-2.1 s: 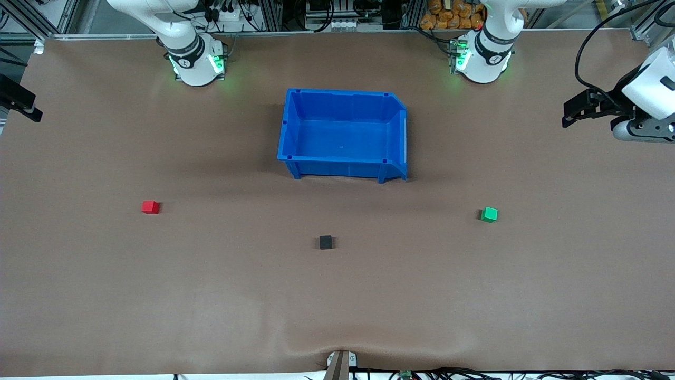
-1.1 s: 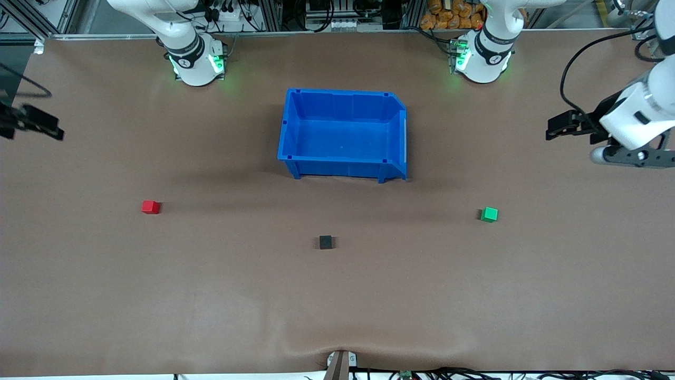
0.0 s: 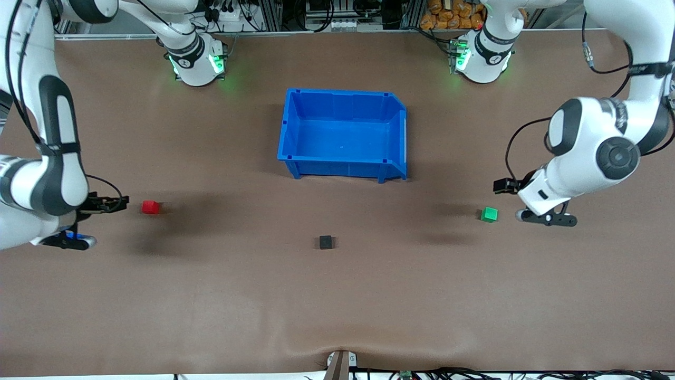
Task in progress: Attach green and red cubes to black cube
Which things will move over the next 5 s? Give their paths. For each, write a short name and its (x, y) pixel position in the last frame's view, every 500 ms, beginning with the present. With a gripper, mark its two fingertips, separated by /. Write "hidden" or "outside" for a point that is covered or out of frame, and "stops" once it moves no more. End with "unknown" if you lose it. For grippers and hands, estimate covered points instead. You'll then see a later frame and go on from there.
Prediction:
red cube: (151, 207) (151, 207) (151, 207) (163, 207) (203, 215) (248, 231) (273, 235) (298, 239) (313, 241) stops
green cube: (489, 214) (489, 214) (489, 214) (489, 214) hidden (479, 228) (460, 235) (441, 242) (417, 243) (389, 237) (368, 230)
robot's left gripper: (499, 194)/(531, 198) (480, 216)/(508, 218) (477, 216)/(504, 221) (478, 220)/(499, 222) (479, 226)/(491, 226) (473, 242)/(483, 236) (452, 249)/(458, 240) (443, 255)/(446, 244) (420, 251)/(420, 239) (395, 245)/(394, 233) (371, 235)/(371, 224)
robot's right gripper: (97, 195)/(126, 199) (119, 206)/(145, 209) (139, 206)/(158, 209) (146, 204)/(157, 207) (206, 206)/(213, 215) (256, 236)/(257, 249) (293, 240)/(292, 252) (307, 235)/(307, 247) (315, 235)/(314, 247) (285, 227)/(286, 257) (202, 216)/(212, 247)

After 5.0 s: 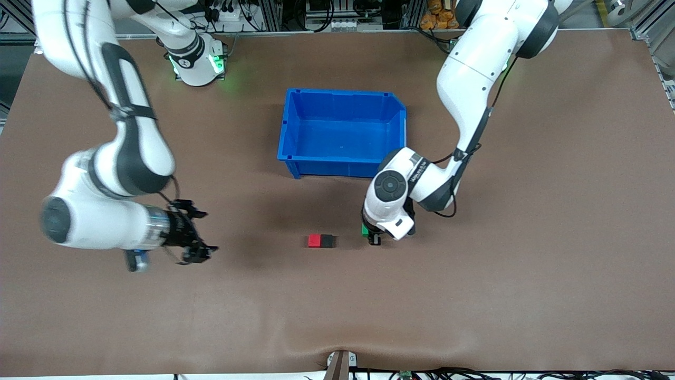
green cube: (368, 230) (354, 227) (346, 232) (341, 239) (340, 242) stops
robot's left gripper: (372, 235)/(371, 224) (356, 233)/(356, 222) (348, 239)/(348, 228) (345, 246)/(344, 235) (343, 249)/(343, 238) (342, 249)/(342, 238) (342, 256)/(342, 231) (353, 264)/(352, 238) (395, 284)/(398, 254) (474, 278)/(483, 246) (520, 219)/(542, 195)
robot's right gripper: (203, 216)/(214, 247) (142, 205)/(164, 228) (102, 190)/(134, 209) (37, 154)/(76, 167) (17, 122)/(56, 130) (3, 120)/(44, 128) (5, 122)/(46, 130) (1, 118)/(46, 124) stops

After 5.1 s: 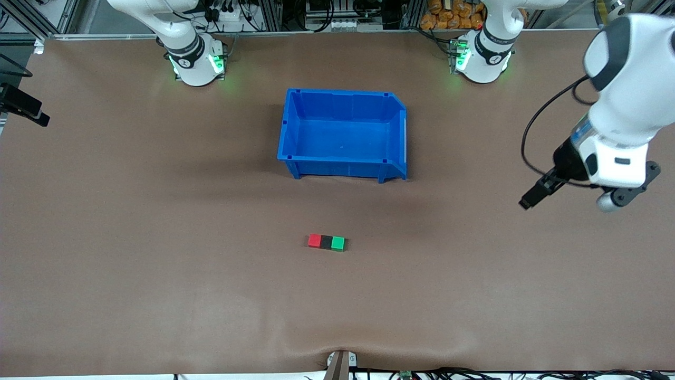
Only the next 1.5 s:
robot's left gripper: (529, 205)/(555, 183) (542, 154)/(582, 150) (557, 134)/(603, 140) (569, 132)/(617, 137)

